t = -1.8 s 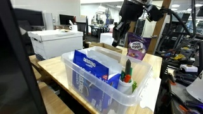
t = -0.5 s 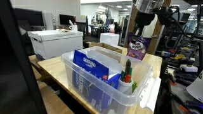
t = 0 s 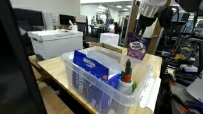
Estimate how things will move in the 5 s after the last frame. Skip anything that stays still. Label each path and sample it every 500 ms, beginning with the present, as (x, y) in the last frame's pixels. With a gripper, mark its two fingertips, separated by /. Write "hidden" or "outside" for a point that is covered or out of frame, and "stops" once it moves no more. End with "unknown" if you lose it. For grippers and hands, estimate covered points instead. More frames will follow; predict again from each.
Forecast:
black robot gripper: (137, 38)/(140, 37) (140, 35)/(143, 35) (143, 30)/(147, 30) (145, 28)/(149, 29) (142, 29)/(144, 30) (141, 32)/(143, 33) (144, 35)/(146, 36) (146, 36)/(148, 37) stops

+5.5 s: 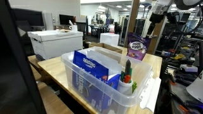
black robot gripper: (147, 37)/(148, 38) (146, 39)/(148, 40) (146, 40)/(147, 41) (145, 42)/(146, 42) (145, 43)/(146, 44) (145, 44)/(146, 45) (144, 45)/(146, 46) (144, 45)/(146, 46) (144, 44)/(145, 44) (145, 42)/(146, 42) (144, 37)/(145, 38)

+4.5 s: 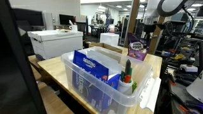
purple Mini Eggs candy bag: (138, 47) (138, 45) (138, 43) (135, 36) (132, 29) (129, 23) (128, 20) (128, 17) (129, 18) (128, 20) (123, 23)
black robot gripper: (145, 42)/(146, 43) (144, 38)/(145, 38) (144, 33)/(145, 34) (142, 26)/(143, 26) (140, 18)/(141, 19) (138, 11)/(140, 11) (139, 5)/(141, 6) (140, 1)/(142, 2) (142, 1)/(143, 2) (142, 3)/(143, 3) (137, 8)/(138, 8)

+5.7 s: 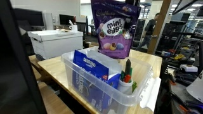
purple Mini Eggs candy bag: (115, 28) (114, 31) (113, 33) (112, 35) (112, 34) (112, 35) (112, 35) (112, 37) (109, 42) (106, 48) (106, 52)
black robot gripper: (129, 15)/(131, 15) (127, 20)/(128, 20) (124, 25)/(126, 25) (123, 29)/(124, 29) (124, 29)/(126, 29) (125, 26)/(126, 26) (125, 22)/(127, 22) (123, 24)/(125, 24) (120, 30)/(121, 30) (115, 38)/(117, 38) (115, 45)/(116, 44)

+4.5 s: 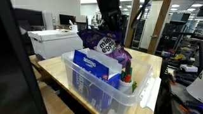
purple Mini Eggs candy bag: (106, 48) (106, 52) (107, 53) (108, 55) (112, 58) (113, 56) stops
black robot gripper: (115, 38)/(117, 38) (115, 44)/(116, 44) (115, 47)/(117, 46) (116, 50)/(118, 50) (119, 56)/(121, 55) (117, 52)/(125, 50) (114, 32)/(126, 29) (114, 18)/(128, 15) (117, 25)/(129, 24) (118, 36)/(125, 38) (115, 39)/(121, 41)

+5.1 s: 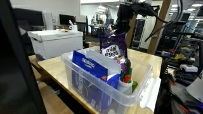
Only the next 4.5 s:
purple Mini Eggs candy bag: (113, 55) (113, 55) (112, 56) (112, 56) (112, 57) (111, 59) (111, 60) (111, 60) (111, 57) (111, 56)
black robot gripper: (114, 39)/(120, 41) (114, 38)/(119, 41) (114, 40)/(118, 42) (115, 41)/(118, 44) (117, 48)/(119, 47) (118, 54)/(120, 51) (117, 59)/(120, 56) (115, 58)/(118, 55) (112, 48)/(117, 49) (109, 44)/(115, 46)

